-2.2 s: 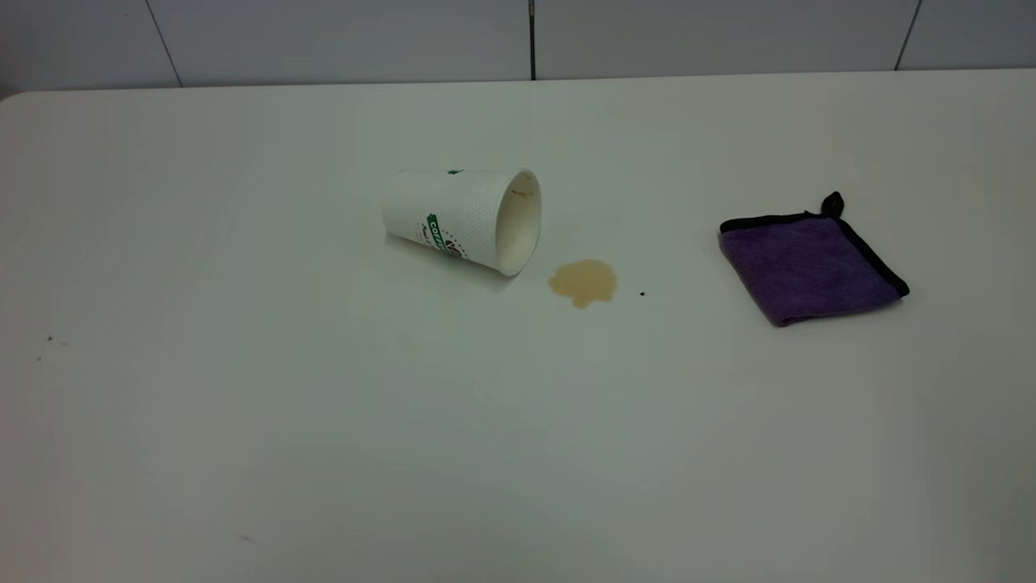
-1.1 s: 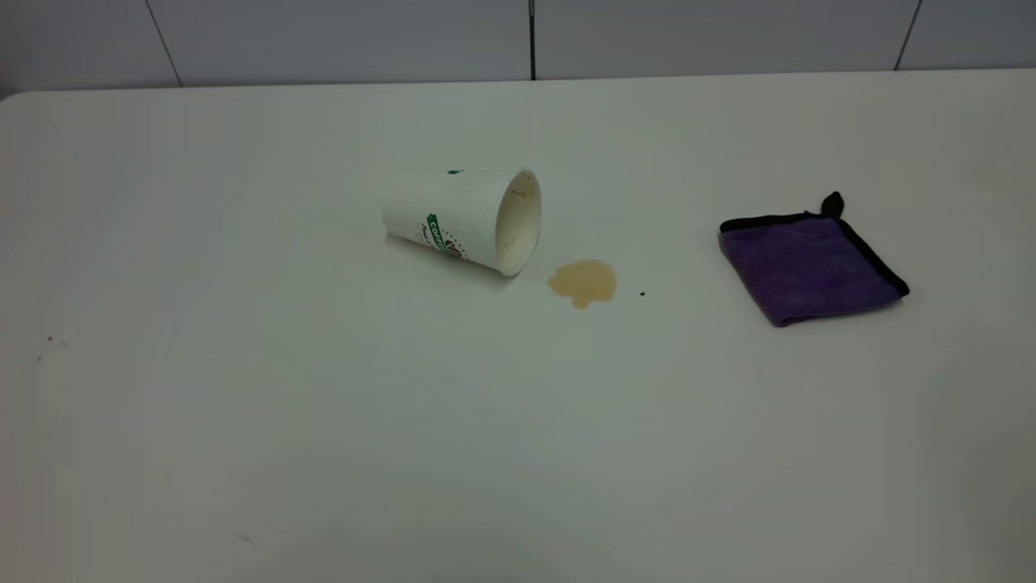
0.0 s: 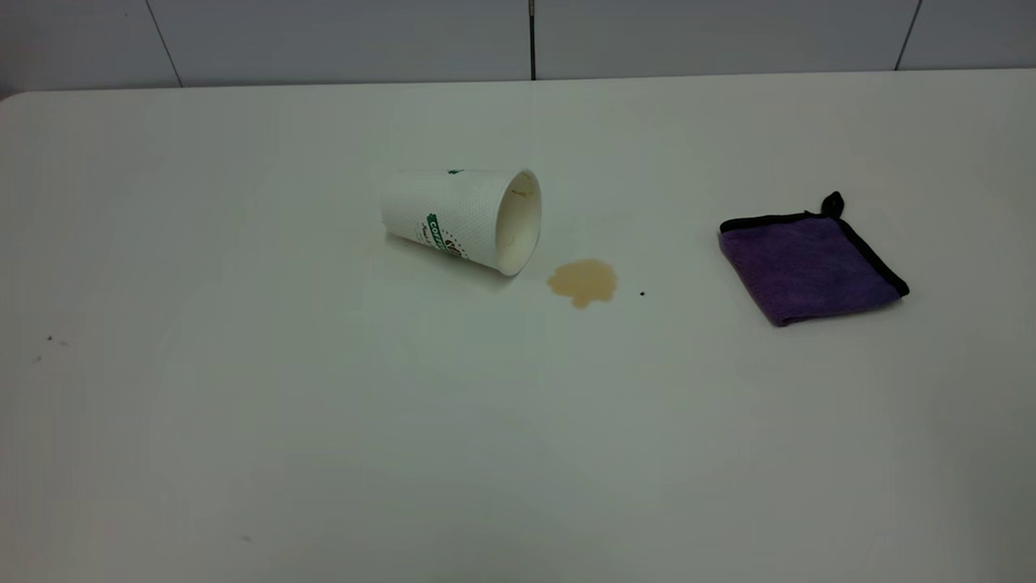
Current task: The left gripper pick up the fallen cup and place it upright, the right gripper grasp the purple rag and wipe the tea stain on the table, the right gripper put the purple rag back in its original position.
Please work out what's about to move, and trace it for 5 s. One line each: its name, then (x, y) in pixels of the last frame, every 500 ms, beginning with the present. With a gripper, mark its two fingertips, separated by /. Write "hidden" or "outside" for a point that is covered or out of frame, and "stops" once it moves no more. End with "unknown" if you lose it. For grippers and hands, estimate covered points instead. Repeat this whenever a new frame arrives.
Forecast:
white paper cup: (463, 220) (463, 220) (463, 220) (463, 220) (463, 220) (463, 220) (463, 220) (456, 212) (443, 198) (431, 184) (419, 170)
robot's left gripper: outside outside (152, 173)/(229, 193) (471, 188)/(536, 215) (511, 130)/(564, 176) (493, 128)/(537, 178) (495, 150)/(536, 199) (478, 164)/(517, 211) (455, 164)/(486, 202) (428, 158)/(428, 158) (399, 116)/(399, 116)

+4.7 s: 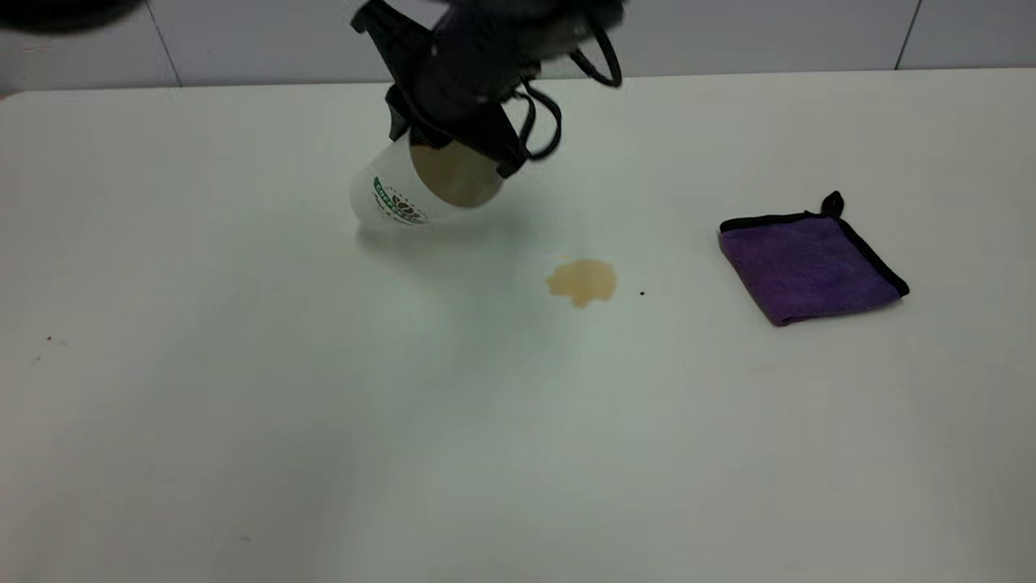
white paper cup: (426, 178) (413, 164) (417, 180) (414, 192) (403, 189) stops
robot's left gripper: (402, 132)/(402, 132) (393, 128)/(393, 128) (397, 154)/(397, 154) (382, 164)/(383, 164) (368, 154)/(387, 163) (336, 92)/(382, 113) outside outside outside outside outside

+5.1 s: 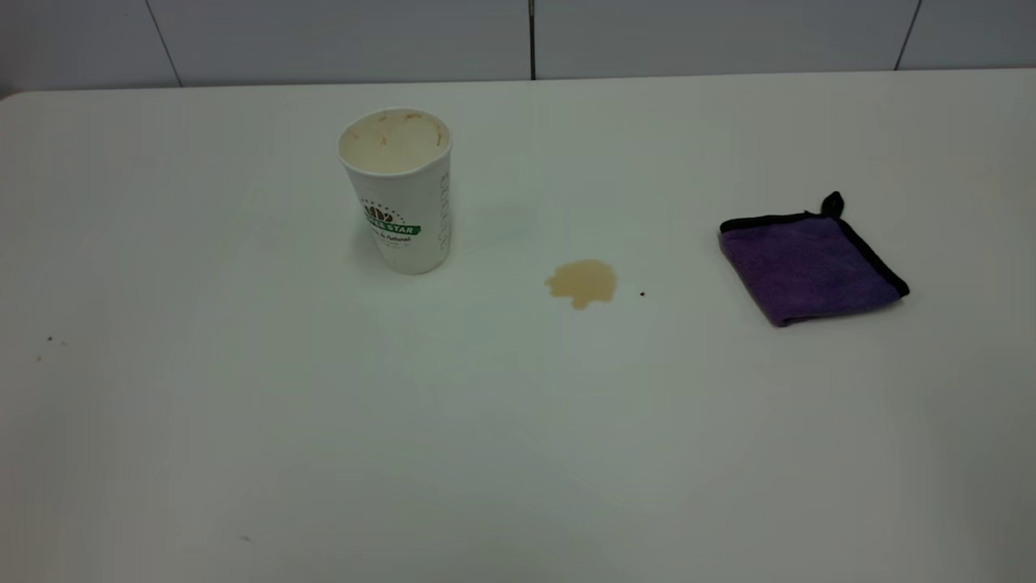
robot's right gripper: outside outside outside outside outside outside (896, 124)/(969, 113) (813, 182)/(878, 178) (751, 197)/(812, 190) (775, 259)/(832, 243) (781, 248)/(786, 247)

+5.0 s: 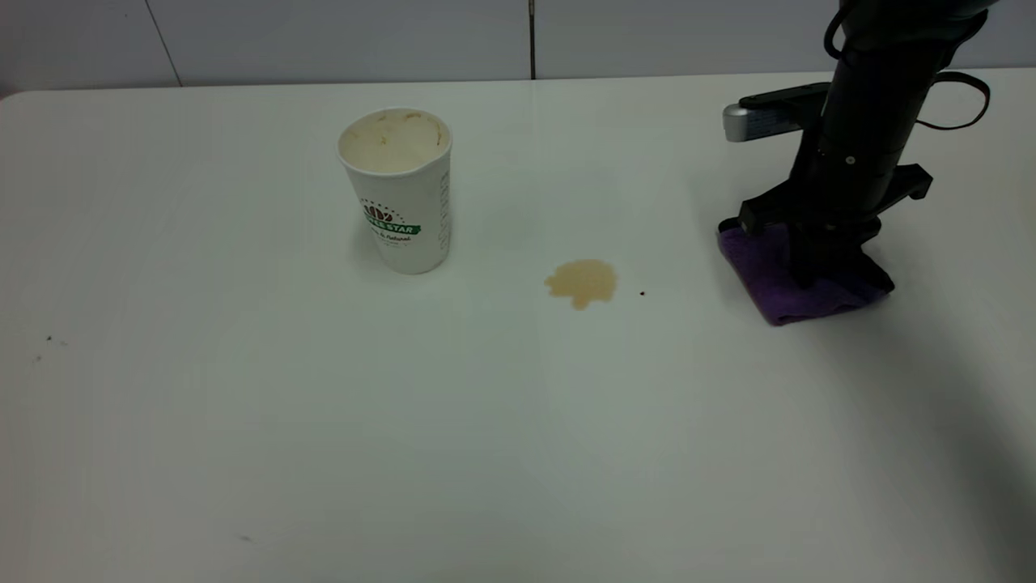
purple rag: (803, 267) (726, 265) (612, 264) (566, 313) (616, 301) (743, 263) (841, 252) (858, 249) stops
robot's right gripper: (781, 248)/(786, 247) (709, 253)/(711, 252) (575, 242)/(577, 242) (530, 314)/(533, 313) (589, 299)/(592, 298) (737, 251)/(740, 251) (838, 244)/(844, 243) (819, 228)/(868, 217) outside outside outside

